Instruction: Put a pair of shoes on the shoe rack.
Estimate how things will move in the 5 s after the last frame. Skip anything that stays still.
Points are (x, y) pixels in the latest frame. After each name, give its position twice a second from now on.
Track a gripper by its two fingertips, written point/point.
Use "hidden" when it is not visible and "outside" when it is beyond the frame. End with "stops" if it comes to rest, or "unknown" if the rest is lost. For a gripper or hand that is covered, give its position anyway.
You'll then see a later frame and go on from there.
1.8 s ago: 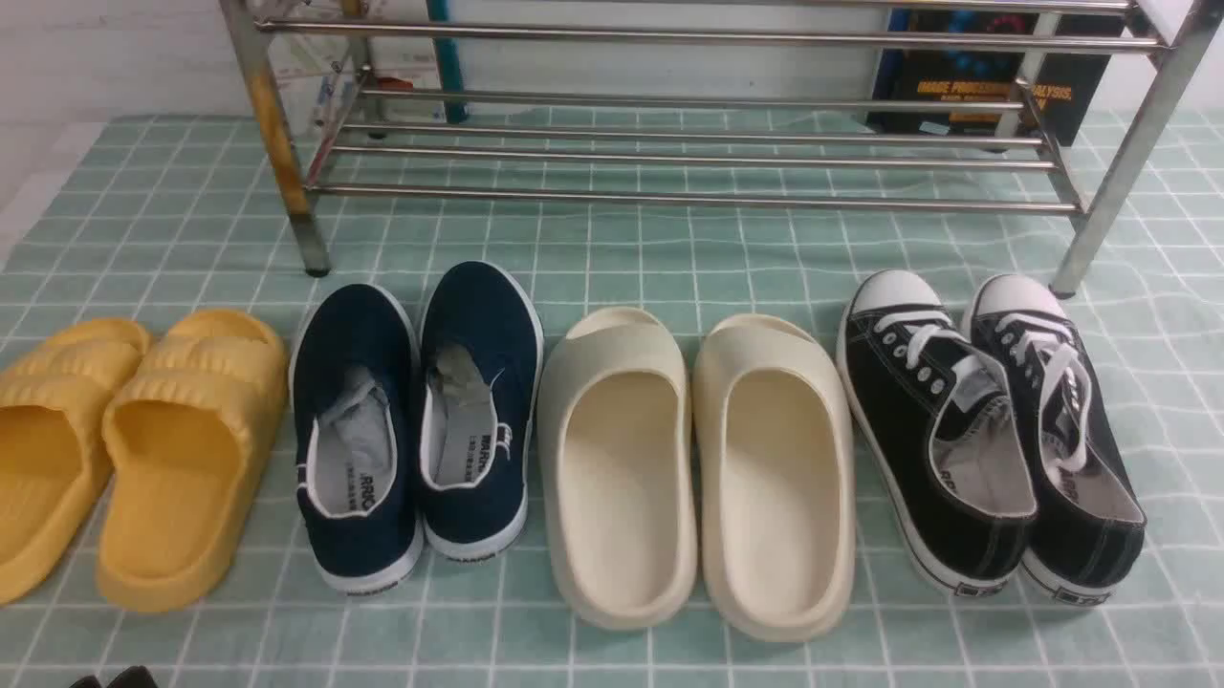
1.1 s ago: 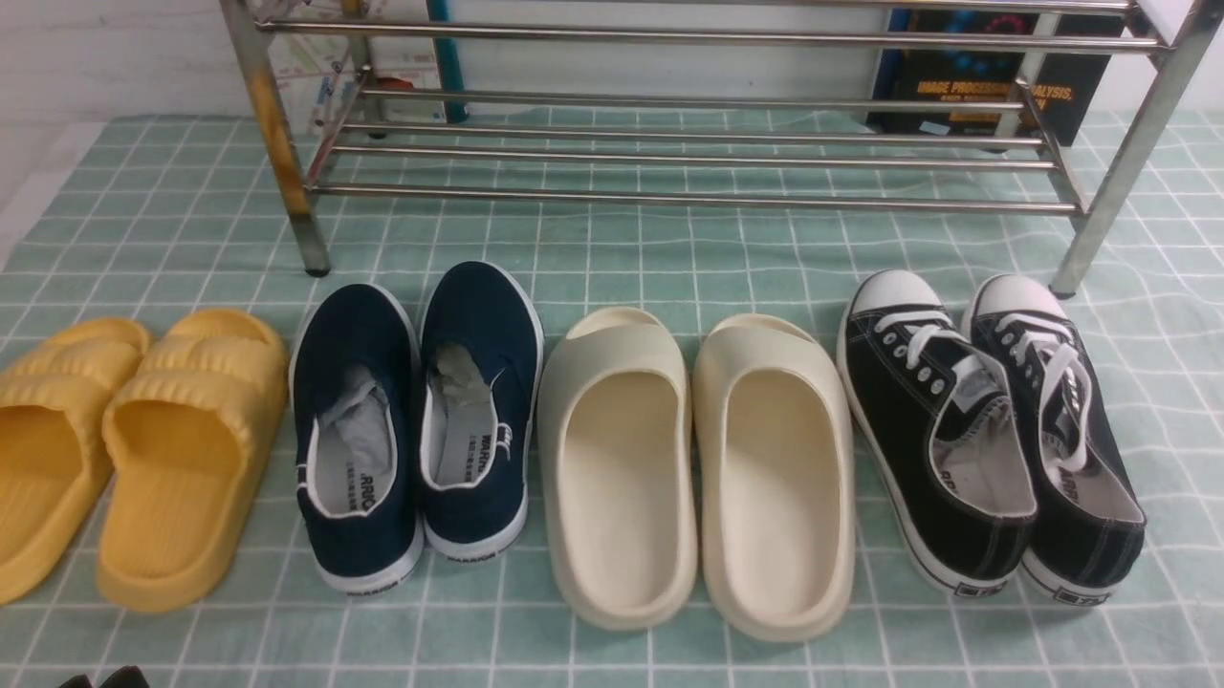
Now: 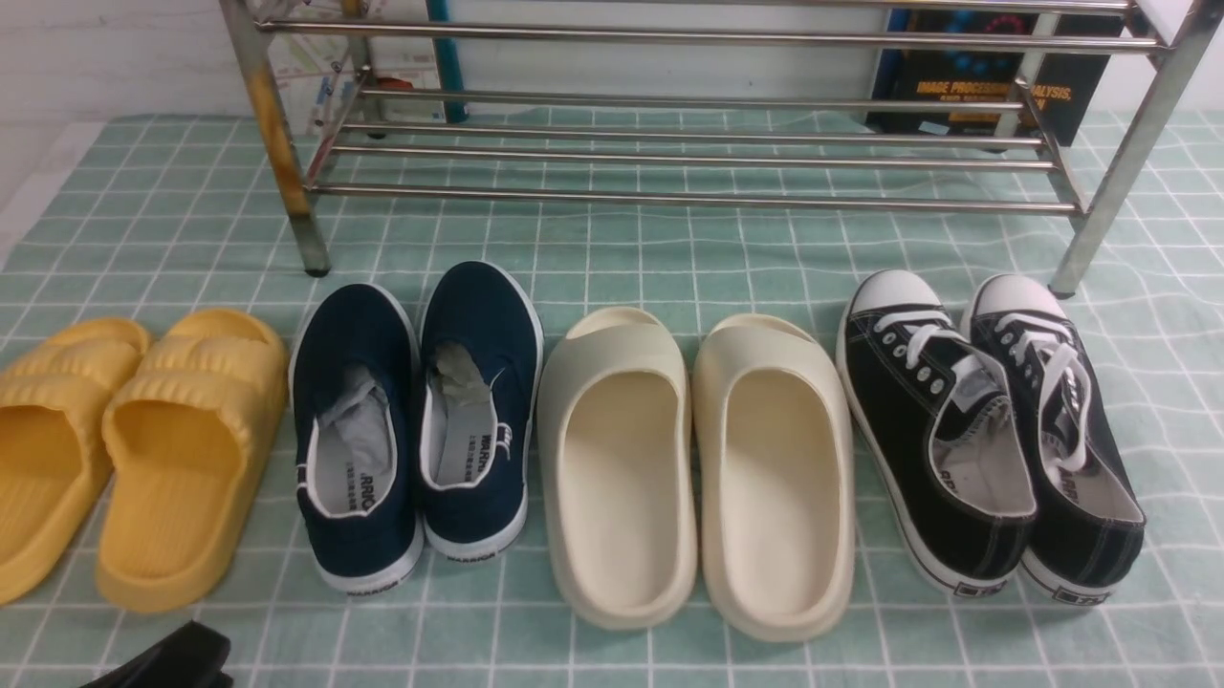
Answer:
navy canvas shoe: (358, 438) (358, 438) (358, 438) (358, 438) (359, 438) (346, 436) (376, 326) (418, 189) (425, 138) (422, 144) (419, 161)
robot's left gripper: (191, 680)/(185, 644) outside/(24, 505) (74, 538)/(136, 535) (300, 474)/(344, 463) (326, 499)/(370, 486) (322, 484)/(327, 483) (363, 262)/(368, 262) (388, 197)/(393, 197) (399, 167)/(403, 166) (399, 145)/(413, 143) (374, 131)/(413, 127)

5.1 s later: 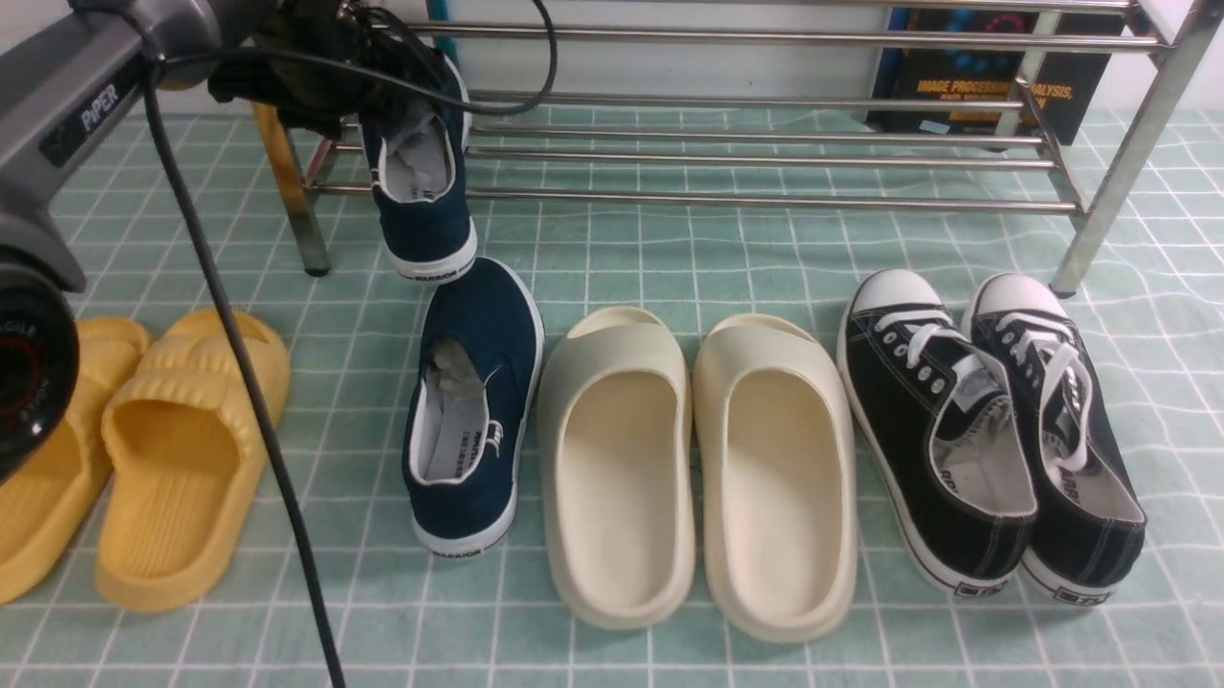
navy canvas shoe: (419, 164) (419, 164) (419, 164) (420, 151) (419, 136) stops
navy canvas shoe: (472, 405) (472, 405) (472, 405) (472, 405) (472, 405) (472, 405) (472, 405) (472, 405) (495, 321) (516, 162) (539, 138)
robot's left gripper: (365, 123)/(402, 119) (299, 66)/(299, 66) (474, 314)/(474, 314) (412, 235)/(412, 235) (403, 211)/(403, 211) (343, 171)/(407, 163) (365, 299)/(441, 298) (419, 462)/(473, 458) (445, 421)/(448, 421) (475, 237)/(478, 237) (503, 192)/(505, 192)

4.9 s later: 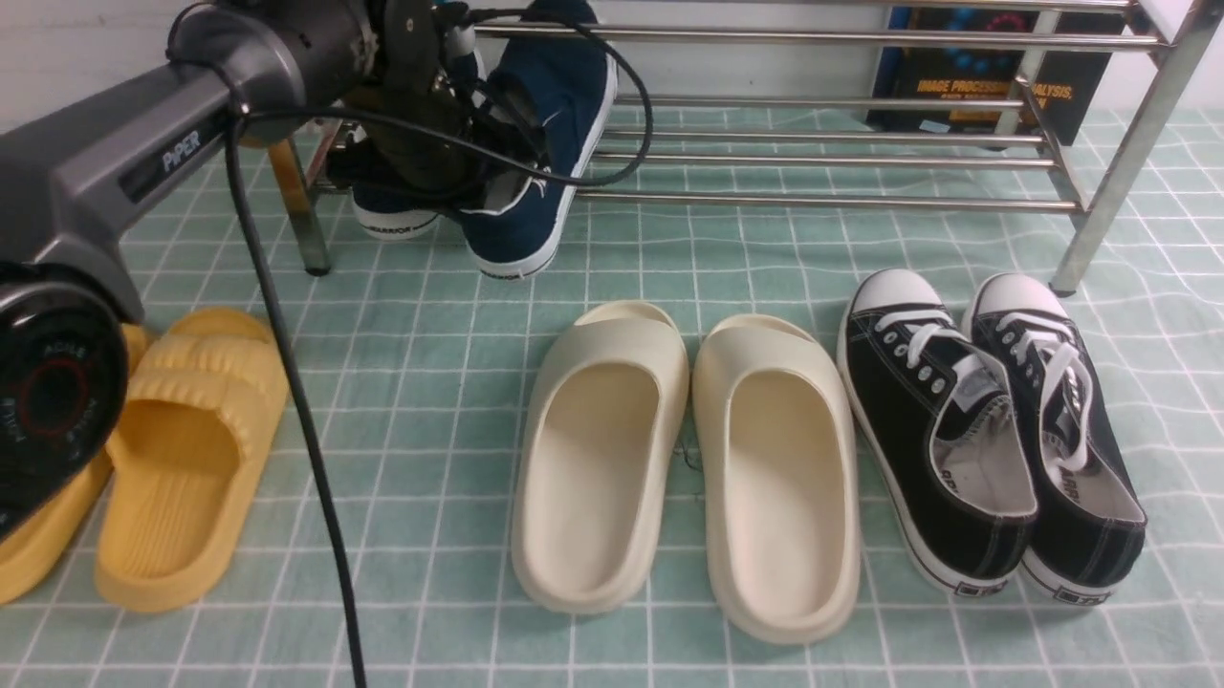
navy canvas shoe: (537, 134) (547, 157) (545, 158) (543, 160) (543, 161) (545, 159) (566, 132) (560, 134) (553, 136) stops
robot's left gripper: (497, 205)/(499, 204) (499, 174)/(517, 170) (462, 137)/(499, 127) (638, 254)/(638, 254) (528, 279)/(528, 279) (502, 263)/(502, 263) (568, 210)/(568, 210) (521, 214)/(522, 214) (360, 9)/(410, 10) (113, 129)/(155, 127) (23, 483)/(63, 477)

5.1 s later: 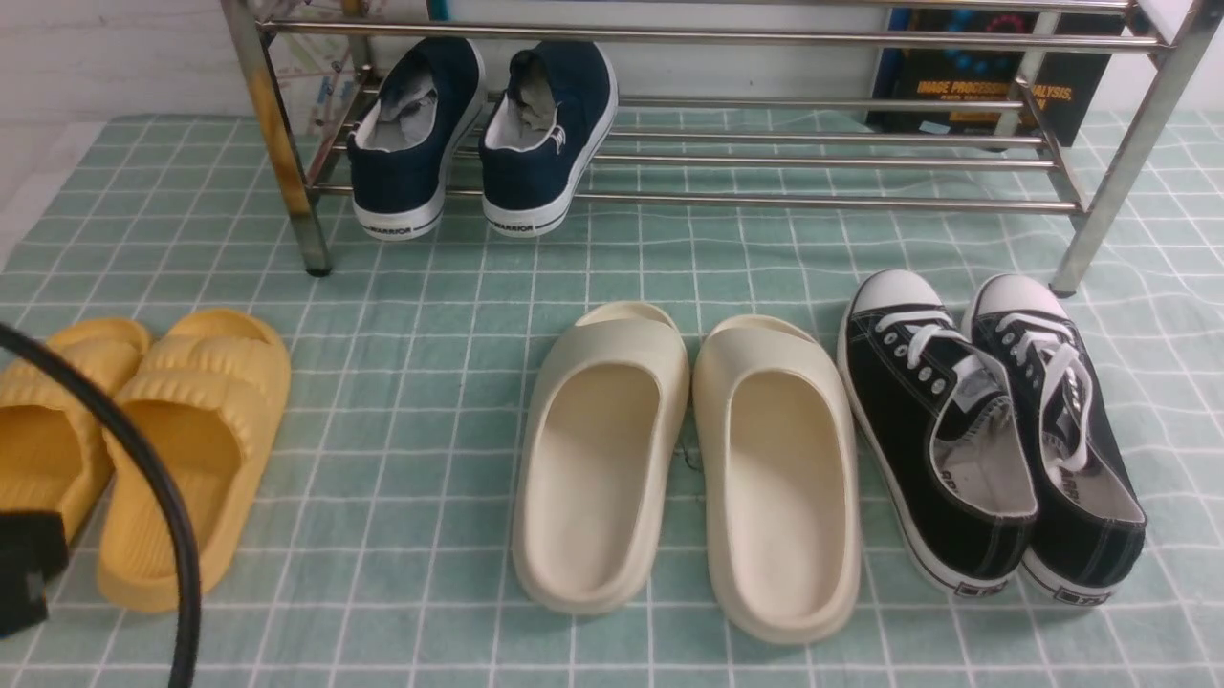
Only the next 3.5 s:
robot's left gripper: (27, 533)/(66, 527) (21, 596)/(21, 596) (40, 542)/(40, 542) (39, 663)/(39, 663) outside stops

